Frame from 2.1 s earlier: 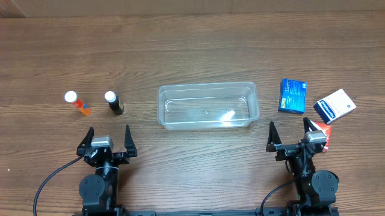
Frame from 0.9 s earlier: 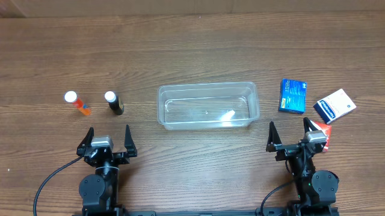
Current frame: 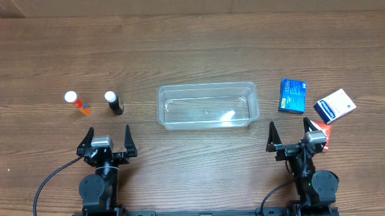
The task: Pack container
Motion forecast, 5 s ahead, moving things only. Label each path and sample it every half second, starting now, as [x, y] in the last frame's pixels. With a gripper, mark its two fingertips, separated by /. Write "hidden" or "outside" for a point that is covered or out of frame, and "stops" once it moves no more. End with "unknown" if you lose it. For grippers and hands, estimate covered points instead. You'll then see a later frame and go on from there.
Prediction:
dark bottle with white cap: [114, 103] [114, 103] [114, 103] [114, 103] [114, 103] [114, 103] [114, 103] [114, 103] [114, 103] [119, 96] [138, 84]
robot's left gripper: [94, 129]/[127, 127] [93, 129]/[126, 127] [96, 127]/[128, 126] [83, 111]/[119, 109] [88, 103]/[122, 97] [85, 103]/[120, 96] [95, 95]/[125, 88] [106, 100]/[124, 96] [108, 101]/[121, 98] [108, 101]/[115, 99] [141, 76]/[148, 75]
robot's right gripper: [272, 123]/[303, 119] [272, 123]/[303, 119] [272, 123]/[301, 121] [278, 109]/[308, 106] [273, 90]/[301, 98] [279, 100]/[308, 108] [275, 104]/[303, 113] stops

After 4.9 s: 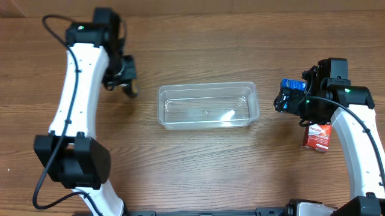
dark bottle with white cap: [128, 85] [165, 82] [169, 103] [168, 102] [168, 102] [168, 102] [168, 102] [168, 102] [168, 102] [168, 102] hidden
orange tube with white cap: hidden [78, 103] [78, 103] [78, 103] [78, 103] [78, 103] [78, 103] [78, 104] hidden [170, 105] [171, 109]
robot's left gripper: [123, 84]/[130, 83] [160, 80]/[167, 79] [165, 97]/[172, 96] [158, 91]/[175, 91] [69, 72]/[105, 58] [63, 109]/[90, 92] [75, 107]/[83, 102] [95, 90]/[102, 87] [160, 104]/[168, 103] [170, 108]/[176, 108] [168, 115]/[174, 116]

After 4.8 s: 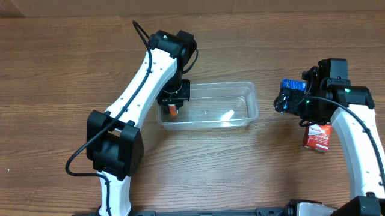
blue box: [292, 96] [292, 96] [292, 96] [292, 96] [292, 96] [292, 96] [292, 96] [294, 93] [265, 84] [242, 92] [238, 103]
robot's left gripper: [170, 109]/[176, 109] [168, 115]/[174, 115] [160, 114]/[181, 115] [123, 84]/[158, 78] [94, 81]/[131, 69] [94, 80]/[131, 68] [94, 80]/[131, 68] [94, 80]/[131, 68] stops
robot's right gripper: [275, 104]/[303, 113] [275, 104]/[303, 113] [275, 104]/[303, 113] [294, 78]/[326, 88] [286, 78]/[316, 82] [283, 91]/[309, 97] [278, 99]/[304, 104] [282, 99]/[301, 104] [259, 77]/[282, 77] [228, 103]/[249, 103] [225, 107]/[253, 107]

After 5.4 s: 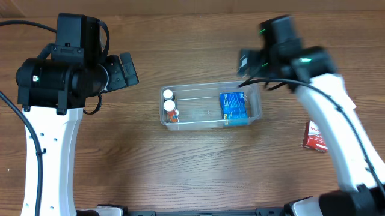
white and navy Hansaplast box: [334, 106] [334, 106] [334, 106] [334, 106] [311, 76] [284, 66] [252, 84] [221, 101] [208, 109] stops
robot's right gripper: [246, 60]/[280, 64] [342, 71]/[367, 93] [320, 96]/[342, 115] [318, 102]/[336, 118] [321, 93]/[338, 108] [242, 80]/[268, 78] [210, 105]/[230, 98] [199, 115]/[221, 111] [205, 106]/[234, 103] [318, 87]/[346, 109] [309, 122]/[334, 140]

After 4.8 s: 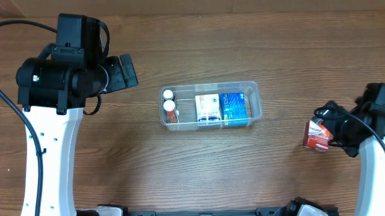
red Panadol box: [317, 136] [317, 136] [317, 136] [317, 135] [318, 125] [319, 115] [271, 89] [243, 99] [239, 105] stops
robot's right gripper: [316, 117]/[341, 139] [301, 128]/[326, 144] [307, 126]/[333, 141] [305, 128]/[329, 141] [305, 131]/[322, 141] [306, 106]/[325, 116] [245, 88]/[267, 87] [232, 101]/[251, 100] [227, 101]/[255, 100] [257, 75]/[276, 76] [278, 97]/[282, 97]

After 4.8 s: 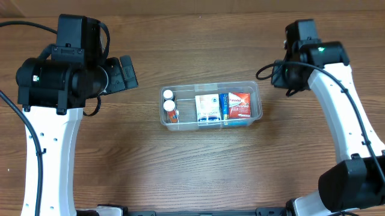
dark bottle with white cap: [170, 101] [170, 101] [170, 101] [170, 101] [161, 101] [158, 101] stops
orange tube with white cap: [171, 112] [171, 112] [171, 112] [171, 112] [160, 111] [156, 111] stops
blue box: [233, 109] [233, 109] [233, 109] [233, 109] [224, 110] [221, 111] stops
white and navy Hansaplast box: [208, 109] [208, 109] [208, 109] [208, 109] [199, 110] [195, 111] stops
red Panadol box: [239, 106] [239, 106] [239, 106] [239, 106] [229, 107] [226, 108] stops
clear plastic container: [211, 106] [211, 106] [211, 106] [211, 106] [200, 107] [197, 107] stops
robot's left gripper: [93, 85]/[131, 74] [93, 85]/[131, 74] [93, 85]/[130, 74] [93, 85]/[130, 74] [93, 85]/[130, 74] [93, 82]/[130, 71] [66, 68]/[102, 51] [72, 84]/[109, 72] [80, 142]/[115, 132] [77, 154]/[111, 141] [77, 154]/[111, 141]
robot's right gripper: [279, 82]/[288, 83] [271, 102]/[275, 102] [269, 103]/[273, 104] [264, 108]/[267, 108] [251, 108]/[254, 107] [249, 89]/[263, 88] [254, 47]/[285, 46] [287, 52]/[324, 61] [290, 115]/[323, 124] [287, 123]/[320, 132] [289, 126]/[322, 135]

